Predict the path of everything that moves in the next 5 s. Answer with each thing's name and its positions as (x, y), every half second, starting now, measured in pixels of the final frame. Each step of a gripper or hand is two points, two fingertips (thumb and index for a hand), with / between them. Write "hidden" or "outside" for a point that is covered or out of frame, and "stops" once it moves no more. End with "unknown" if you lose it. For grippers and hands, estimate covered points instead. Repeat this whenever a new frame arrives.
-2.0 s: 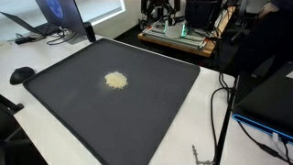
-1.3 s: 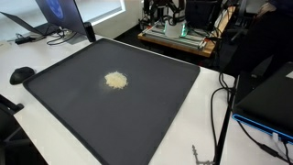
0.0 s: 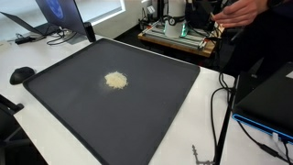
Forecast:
black foam brush with wooden handle: (212, 14) (209, 13) (207, 14) (195, 16) (173, 13) (155, 14) (139, 20) (131, 30) (130, 44) (129, 58) (127, 63)
hand on the right: (223, 11)/(214, 17) (222, 10)/(209, 18) (230, 17)/(219, 22) (286, 53)/(284, 60) outside outside outside outside outside outside outside
gripper: (194, 9)/outside (200, 10)/(211, 6) (204, 9)/(208, 8) (191, 13)/(194, 11) (152, 14)/(154, 14) (150, 15)/(152, 15) (139, 16)/(142, 17) (126, 24)/(129, 26) (131, 38)/(133, 40) (131, 54)/(133, 56) (128, 60)/(130, 62)

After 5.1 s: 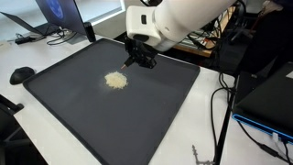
black foam brush with wooden handle: (127, 63) (127, 71) (129, 81) (126, 84) (110, 86) (105, 85) (105, 78) (105, 74) (105, 72) (102, 71) (98, 70)
gripper: (128, 60)/(130, 62) (129, 67)/(130, 70) (131, 78)/(132, 80) (127, 81)/(129, 83) (111, 83)/(113, 85) (105, 83)/(107, 85) (105, 74)/(107, 76) (104, 69)/(106, 70) (104, 68)/(106, 69) (99, 68)/(101, 69) (96, 68)/(98, 67)

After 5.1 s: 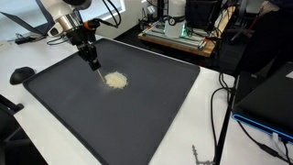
black foam brush with wooden handle: (98, 70) (100, 69) (103, 64) (109, 53) (111, 48) (110, 46) (112, 48) (114, 51) (113, 53) (116, 59) (118, 65)
gripper: (96, 67)/(97, 67) (99, 68)/(100, 67) (103, 62)/(104, 62) (109, 52)/(110, 51) (110, 46)/(111, 45) (108, 42)/(109, 42) (110, 44)/(112, 45) (112, 48)/(114, 49) (111, 50)/(113, 50) (113, 53)/(115, 54) (116, 62)/(118, 63)

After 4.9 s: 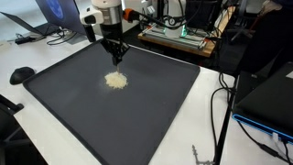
black foam brush with wooden handle: (118, 64) (117, 70) (117, 76) (117, 77) (116, 77) (116, 77) (115, 76) (116, 73) (119, 68) (122, 64) (123, 70)
hand on the left: (264, 9)/(260, 15) (264, 9)/(260, 15) (264, 9)/(260, 15) (264, 9)/(260, 15) (264, 9)/(260, 15) (264, 9)/(260, 15) (264, 9)/(260, 15) (264, 9)/(260, 15) (265, 9)/(261, 16) (265, 10)/(262, 17) (270, 10)/(266, 17)
gripper: (116, 61)/(118, 62) (117, 69)/(119, 70) (115, 74)/(117, 75) (116, 74)/(118, 75) (115, 74)/(117, 75) (115, 74)/(116, 75) (113, 73)/(115, 74) (113, 70)/(115, 71) (117, 62)/(119, 63) (122, 60)/(125, 62) (124, 66)/(126, 68)

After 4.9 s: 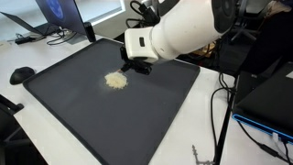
black foam brush with wooden handle: (123, 69) (124, 79) (124, 82) (123, 84) (113, 80) (103, 76) (100, 74) (101, 74) (108, 67) (114, 60) (115, 59)
hand on the left: (269, 10)/(266, 17) (273, 10)/(269, 18) (274, 10)/(270, 18) (274, 10)/(270, 18) (268, 10)/(264, 18) (262, 10)/(258, 17) (260, 10)/(256, 17) (260, 10)/(256, 17) (262, 10)/(257, 16) (263, 9)/(259, 16) (265, 9)/(261, 16)
gripper: (124, 65)/(126, 67) (125, 75)/(127, 77) (126, 80)/(128, 81) (124, 80)/(126, 82) (112, 76)/(115, 78) (102, 72)/(104, 73) (98, 70)/(100, 71) (98, 72)/(100, 73) (106, 65)/(108, 66) (115, 59)/(115, 58) (115, 57)/(115, 57)

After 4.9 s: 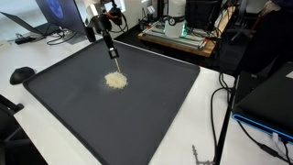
black foam brush with wooden handle: (115, 59) (114, 59) (108, 61) (105, 64) (103, 66) (100, 67) (94, 62) (93, 55) (92, 49) (98, 50) (101, 48)
gripper: (115, 57)/(115, 57) (114, 57)/(114, 57) (108, 59)/(108, 59) (106, 62)/(105, 62) (105, 65)/(103, 65) (103, 67)/(102, 67) (96, 60)/(95, 60) (91, 49)/(90, 49) (93, 47)/(93, 47) (97, 47)/(97, 48) (102, 44)/(103, 45)

